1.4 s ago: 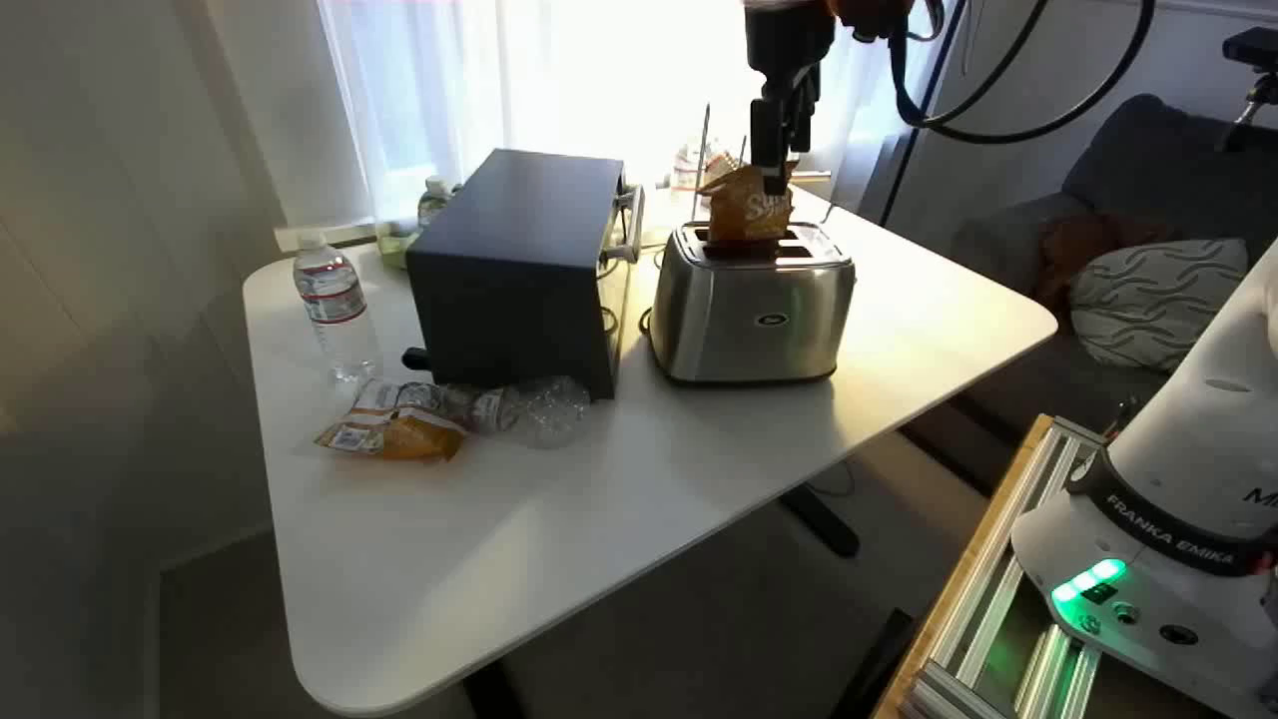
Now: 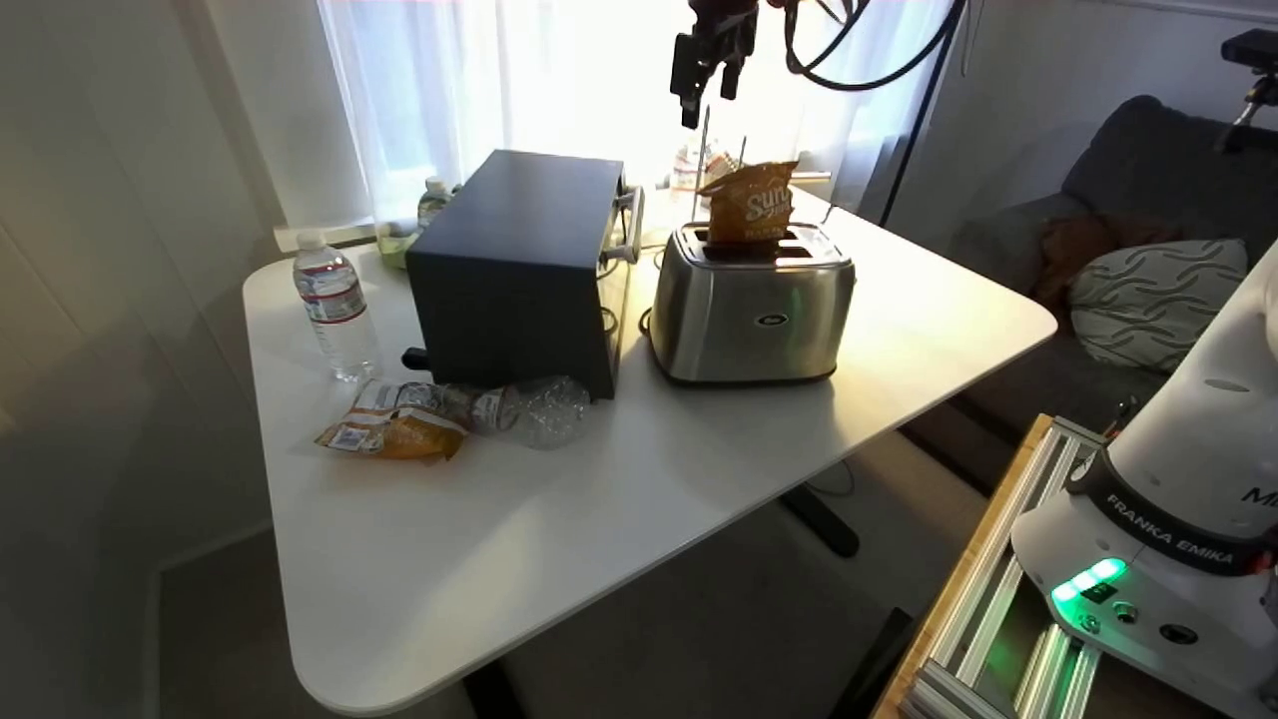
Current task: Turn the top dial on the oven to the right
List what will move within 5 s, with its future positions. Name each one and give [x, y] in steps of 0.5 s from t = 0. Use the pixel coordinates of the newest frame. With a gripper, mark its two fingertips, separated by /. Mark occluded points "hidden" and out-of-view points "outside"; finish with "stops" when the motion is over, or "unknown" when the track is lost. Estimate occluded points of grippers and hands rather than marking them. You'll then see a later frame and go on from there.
gripper: [727, 96]/[691, 124] [684, 129]/[654, 156] [686, 136]/[657, 163] [673, 138]/[653, 167] [653, 172]/[646, 185] [638, 185]/[638, 186] [634, 191]/[634, 191] [633, 186]/[633, 186] stops

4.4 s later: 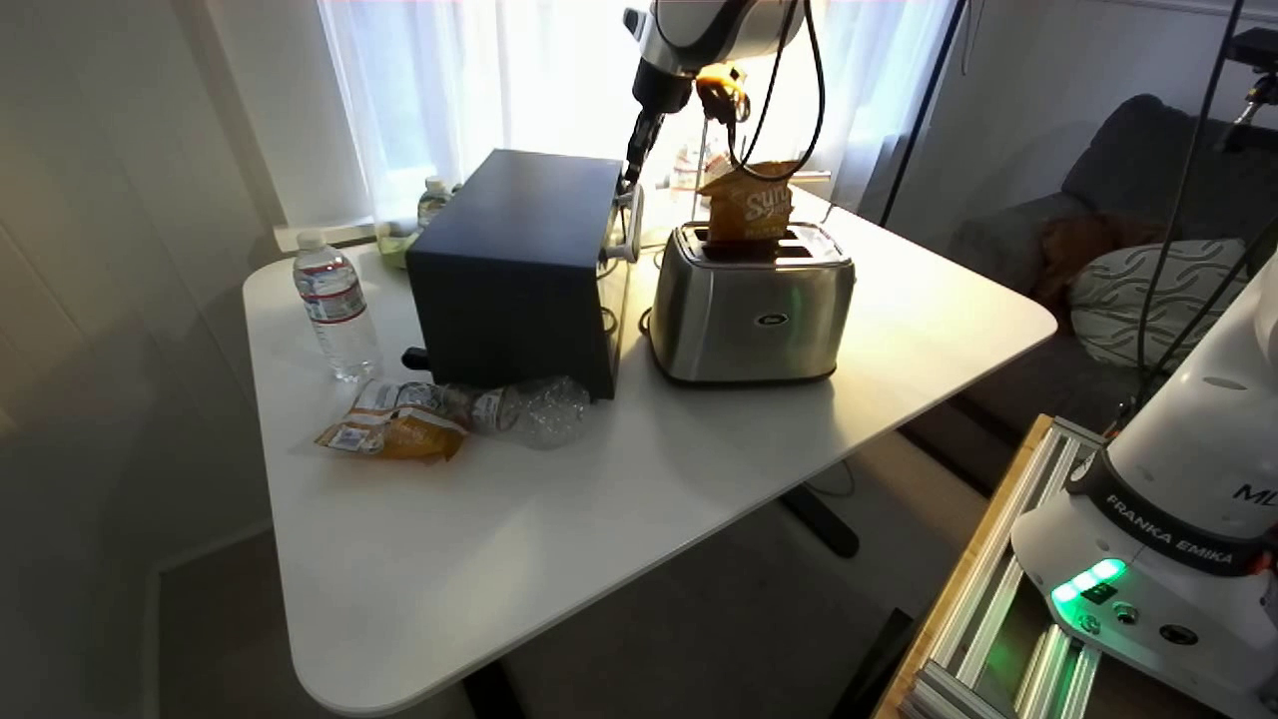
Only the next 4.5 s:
gripper: [632, 179]/[631, 179] [632, 177]/[632, 178] [632, 178]/[632, 178] [635, 189]/[635, 189] [637, 191]/[637, 192] [640, 176]/[639, 177] [662, 157]/[661, 158] [685, 131]/[679, 138] [722, 86]/[698, 98] [751, 64]/[717, 75]

